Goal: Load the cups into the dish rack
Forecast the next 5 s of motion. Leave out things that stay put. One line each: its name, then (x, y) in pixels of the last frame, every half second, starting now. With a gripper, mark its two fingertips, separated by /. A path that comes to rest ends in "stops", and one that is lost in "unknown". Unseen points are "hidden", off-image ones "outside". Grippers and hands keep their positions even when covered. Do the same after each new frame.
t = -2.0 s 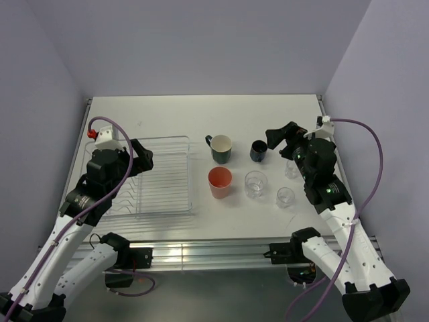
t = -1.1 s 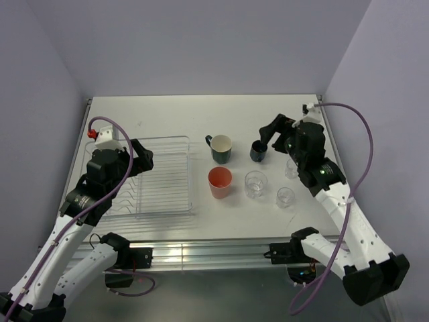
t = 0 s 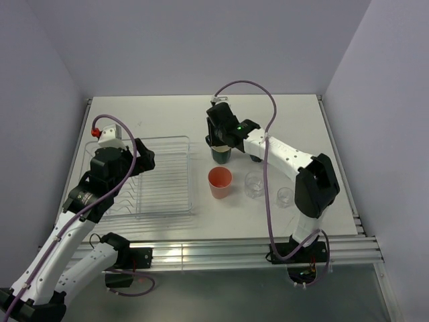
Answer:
dark green mug: (220, 149) (220, 149) (220, 149) (221, 149) (221, 147) (223, 132) (224, 117) (215, 120) (202, 129) (197, 130) (195, 130)
robot's left gripper: (128, 159)/(152, 152) (129, 159)/(153, 153) (129, 159)/(153, 153) (129, 159)/(153, 153) (129, 159)/(153, 153) (130, 159)/(154, 153) (144, 142)/(167, 138) (158, 129)/(178, 131) (169, 133)/(185, 142) (177, 135)/(189, 146) (183, 135)/(194, 146)
robot's right gripper: (212, 141)/(219, 139) (209, 147)/(216, 146) (209, 149)/(215, 148) (212, 150)/(217, 148) (214, 153)/(219, 151) (219, 152)/(220, 151) (221, 110)/(223, 110) (206, 130)/(207, 130) (202, 127)/(202, 127) (202, 123)/(202, 123) (199, 124)/(199, 125)

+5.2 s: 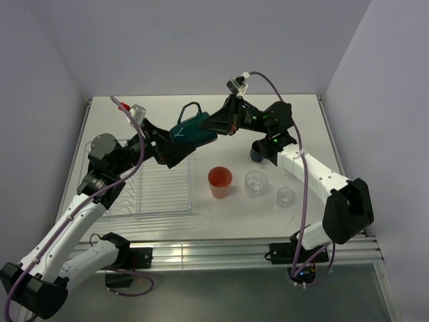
dark green mug: (194, 130) (193, 131) (192, 133) (191, 134) (189, 133) (188, 132) (188, 131) (188, 130) (188, 129) (187, 133) (187, 136)
robot's left gripper: (184, 136)/(195, 146) (185, 136)/(195, 144) (184, 139)/(195, 145) (178, 140)/(191, 145) (179, 144)/(191, 149) (177, 141)/(190, 147) (174, 137)/(189, 144) (174, 136)/(188, 142) (176, 135)/(189, 140) (175, 137)/(188, 141) (172, 141)/(186, 143)

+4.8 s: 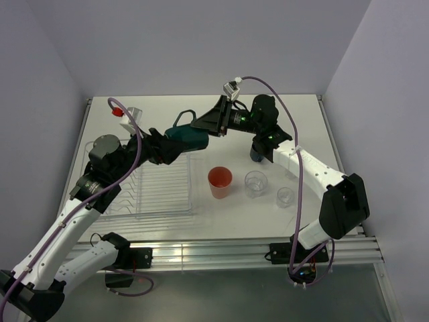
dark green mug: (186, 137) (187, 136) (186, 134) (187, 131) (187, 130) (187, 129) (188, 131) (191, 129) stops
robot's left gripper: (172, 140)/(187, 143) (174, 144)/(188, 147) (172, 141)/(187, 145) (172, 137)/(188, 142) (171, 133)/(187, 139) (172, 130)/(188, 135) (172, 133)/(189, 136) (170, 130)/(188, 133) (176, 131)/(193, 134) stops
robot's right gripper: (191, 124)/(192, 127) (189, 126)/(189, 126) (189, 124)/(189, 124) (190, 122)/(190, 122) (189, 121)/(189, 122) (190, 119)/(190, 120) (190, 120)/(190, 121) (193, 119)/(193, 119) stops

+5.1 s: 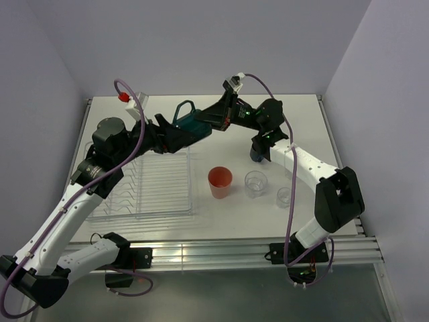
dark green mug: (191, 127) (184, 131) (168, 133) (145, 136) (139, 141) (141, 148) (143, 154) (145, 157) (145, 161) stops
robot's left gripper: (178, 132)/(193, 133) (171, 138)/(188, 137) (149, 135)/(169, 128) (133, 150)/(149, 132) (136, 158)/(144, 135) (144, 166)/(146, 143) (141, 167)/(144, 147) (143, 168)/(147, 149) (142, 172)/(145, 153) (142, 173)/(146, 154) (144, 168)/(148, 146)
robot's right gripper: (193, 117)/(193, 118) (199, 113)/(198, 118) (220, 113)/(224, 119) (237, 119)/(245, 125) (245, 127)/(253, 133) (248, 127)/(256, 135) (250, 128)/(259, 135) (250, 128)/(259, 135) (248, 128)/(258, 136) stops

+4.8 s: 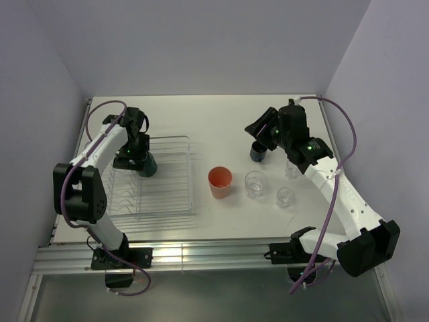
salmon pink cup: (220, 182) (220, 182) (220, 182) (220, 182) (220, 182) (220, 181) (220, 181) (224, 149) (208, 140) (200, 135) (198, 132)
robot's left gripper: (143, 172)/(147, 151) (143, 166)/(147, 144) (140, 166)/(145, 143) (134, 163)/(142, 140) (128, 151)/(143, 135) (135, 151)/(151, 140) (137, 152)/(153, 142) (163, 143)/(174, 136) (179, 135)/(183, 133) (186, 139)/(190, 138) (187, 137)/(189, 137)
robot's right gripper: (247, 128)/(256, 136) (245, 127)/(254, 135) (243, 128)/(253, 136) (237, 133)/(249, 139) (211, 163)/(223, 161) (205, 178)/(215, 176) (211, 182)/(211, 182) (225, 139)/(225, 139) (209, 136)/(209, 136) (204, 128)/(204, 128) (206, 124)/(206, 124)

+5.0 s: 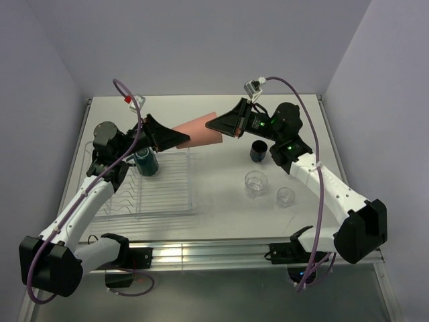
salmon pink cup: (198, 131) (196, 131) (175, 134) (168, 144) (168, 147) (170, 153) (171, 156) stops
robot's left gripper: (187, 137)/(189, 137) (182, 132)/(186, 131) (153, 121)/(168, 118) (151, 144)/(168, 140) (152, 145)/(169, 140) (156, 150)/(173, 146) (158, 153)/(174, 149) (157, 154)/(179, 149) (157, 144)/(180, 139) (148, 135)/(172, 128) (148, 135)/(172, 129)
robot's right gripper: (206, 124)/(206, 124) (209, 124)/(210, 127) (228, 128)/(239, 133) (233, 132)/(245, 137) (234, 131)/(247, 136) (234, 131)/(247, 136) (235, 132)/(247, 136) (235, 132)/(247, 136) (241, 137)/(255, 141) (238, 170)/(253, 171) (242, 183)/(251, 183)

